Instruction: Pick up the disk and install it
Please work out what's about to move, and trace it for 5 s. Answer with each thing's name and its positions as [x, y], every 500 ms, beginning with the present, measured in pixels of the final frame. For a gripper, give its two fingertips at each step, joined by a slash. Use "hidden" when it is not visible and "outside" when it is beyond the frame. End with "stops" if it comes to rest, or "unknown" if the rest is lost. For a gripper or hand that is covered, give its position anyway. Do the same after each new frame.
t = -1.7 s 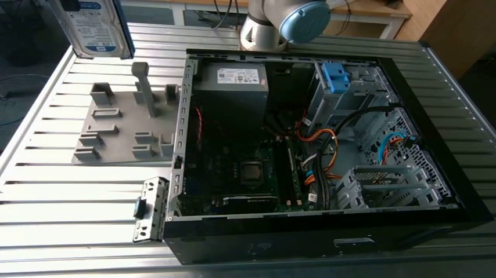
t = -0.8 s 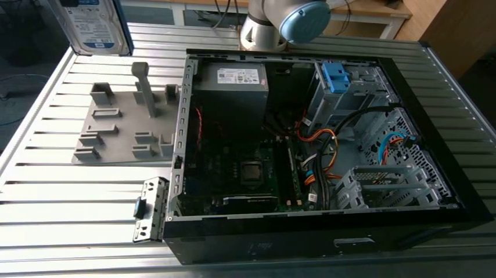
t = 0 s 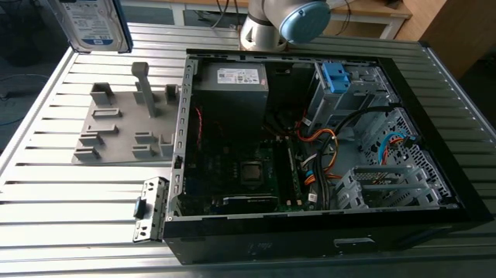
hard disk in blue caddy: [91, 22] [91, 21] [90, 20] [90, 19] [89, 17] [89, 16] [88, 14] stops
gripper: outside/[72, 4] outside/[70, 0] outside outside outside outside outside outside outside stops

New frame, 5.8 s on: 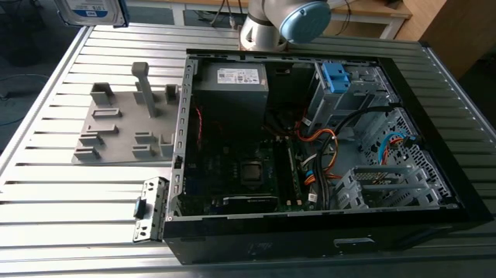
hard disk in blue caddy: [91, 12] [95, 12] [99, 12] [102, 12] [106, 12] [109, 12] [113, 12] [116, 12] [120, 13] [122, 13] [125, 13]

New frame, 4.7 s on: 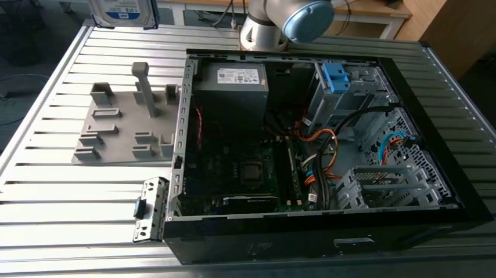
hard disk in blue caddy: [123, 13] [126, 13] [128, 13] [132, 14] [136, 14] [140, 14] [144, 14] [149, 15] [155, 15] [161, 15] [167, 15]

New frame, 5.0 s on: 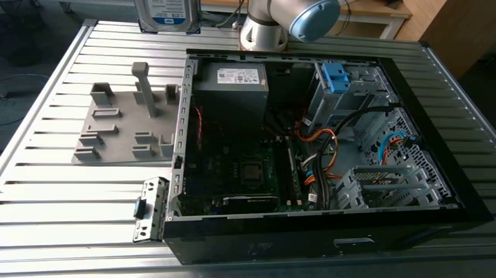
hard disk in blue caddy: [167, 15] [176, 15] [182, 15] [188, 16] [194, 16] [200, 16] [205, 16] [211, 16] [216, 16] [221, 17] [226, 17]

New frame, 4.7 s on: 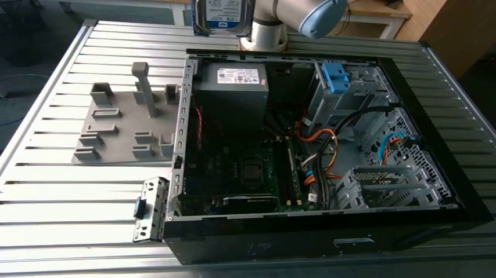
hard disk in blue caddy: [223, 17] [228, 17] [232, 17] [236, 17] [239, 17] [243, 17] [246, 18] [249, 18] [252, 18] [255, 18] [259, 18]

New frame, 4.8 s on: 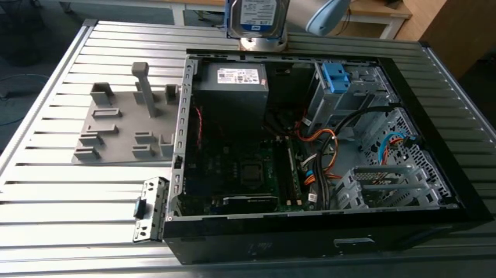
hard disk in blue caddy: [257, 18] [261, 18] [265, 19] [269, 19] [274, 19] [278, 19] [283, 20] [287, 20] [291, 21] [294, 22] [295, 23]

